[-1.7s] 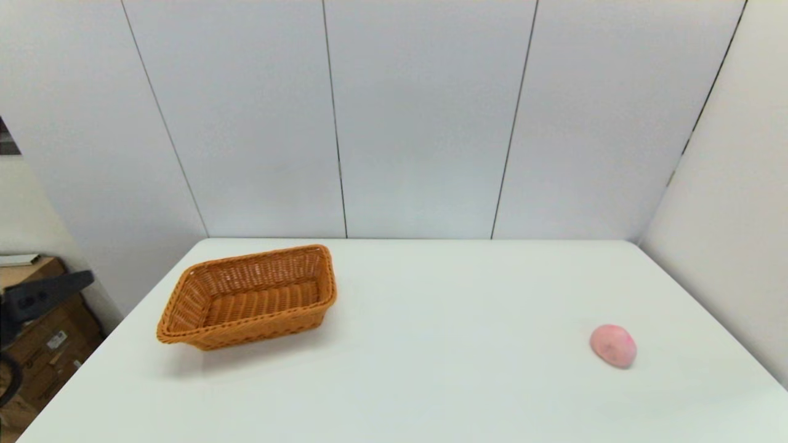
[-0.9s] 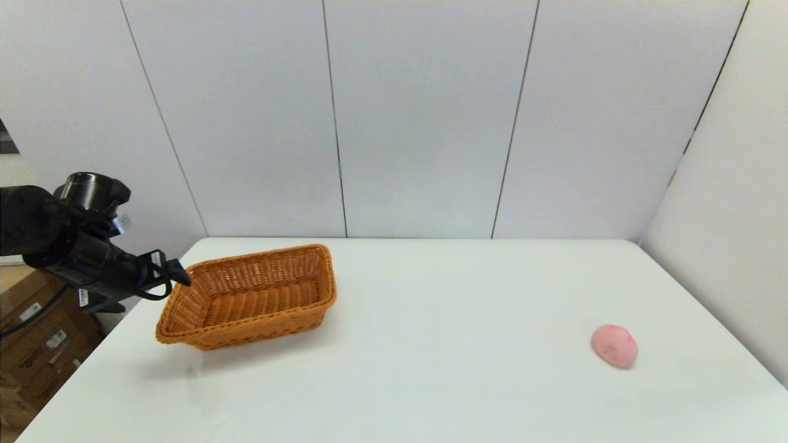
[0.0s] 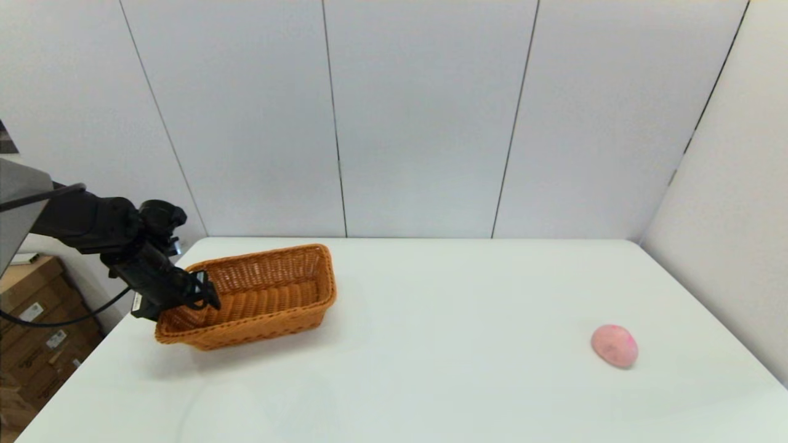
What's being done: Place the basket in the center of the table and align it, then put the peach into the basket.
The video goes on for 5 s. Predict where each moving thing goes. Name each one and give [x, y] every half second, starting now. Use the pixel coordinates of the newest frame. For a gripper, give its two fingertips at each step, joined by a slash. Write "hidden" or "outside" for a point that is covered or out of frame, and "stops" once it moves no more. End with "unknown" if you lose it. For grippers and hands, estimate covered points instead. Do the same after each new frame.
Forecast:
brown wicker basket: [249, 298] [264, 296] [279, 291] [323, 290] [391, 301] [414, 322] [423, 335] [418, 326] [428, 334] stops
robot's left gripper: [172, 325]/[216, 311] [197, 320]/[204, 317] [212, 315]/[218, 312] [238, 308]/[244, 304] [311, 312]/[318, 309] [338, 334]/[345, 332] [343, 345]/[349, 344] [334, 326]/[341, 324] [339, 343]/[355, 340] [329, 339]/[369, 333] [267, 278]/[320, 267]

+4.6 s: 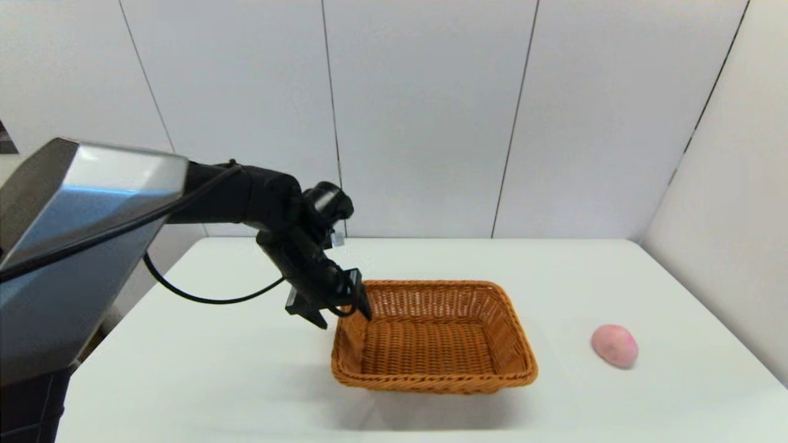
robot's left gripper: [326, 326]/[368, 319] [241, 273]/[298, 260] [44, 369]/[132, 362] outside outside outside outside outside outside stops
robot's right gripper: outside outside outside outside outside outside outside outside outside outside [689, 362]/[770, 368]

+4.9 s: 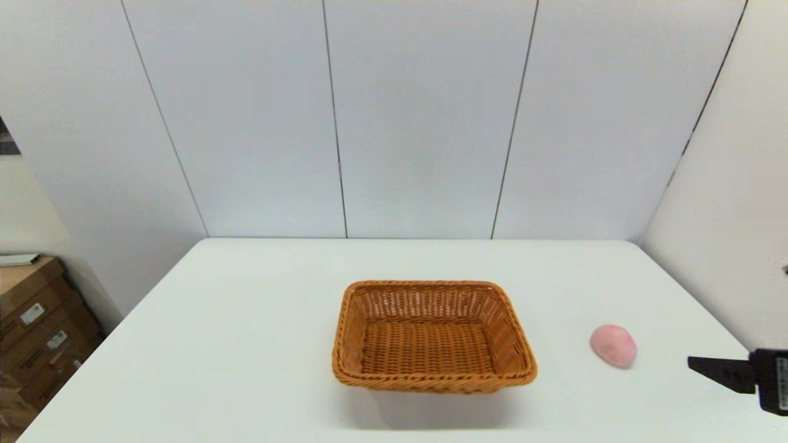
pink peach: [613, 346] [613, 346] [613, 346] [613, 346] [610, 334] [605, 312] [599, 290] [548, 304] [491, 324] [444, 339] [443, 337]
robot's right gripper: [701, 366]/[783, 370] [630, 328]/[701, 339] [600, 330]/[663, 340] [590, 336]/[646, 345] [613, 342]/[625, 344] [621, 330]/[623, 331] [609, 289]/[612, 289] [523, 272]/[525, 272] [455, 294]/[457, 294] [435, 315]/[464, 309] [487, 273]/[532, 273]

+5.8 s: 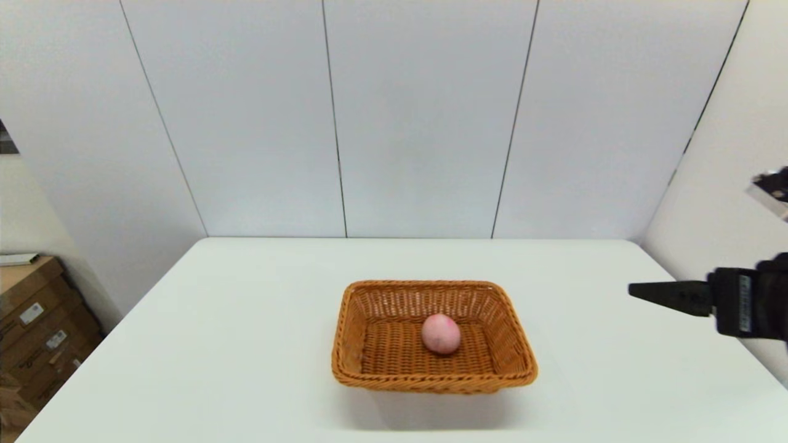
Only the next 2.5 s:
robot's right gripper: [635, 292]/[706, 298] outside outside outside stops

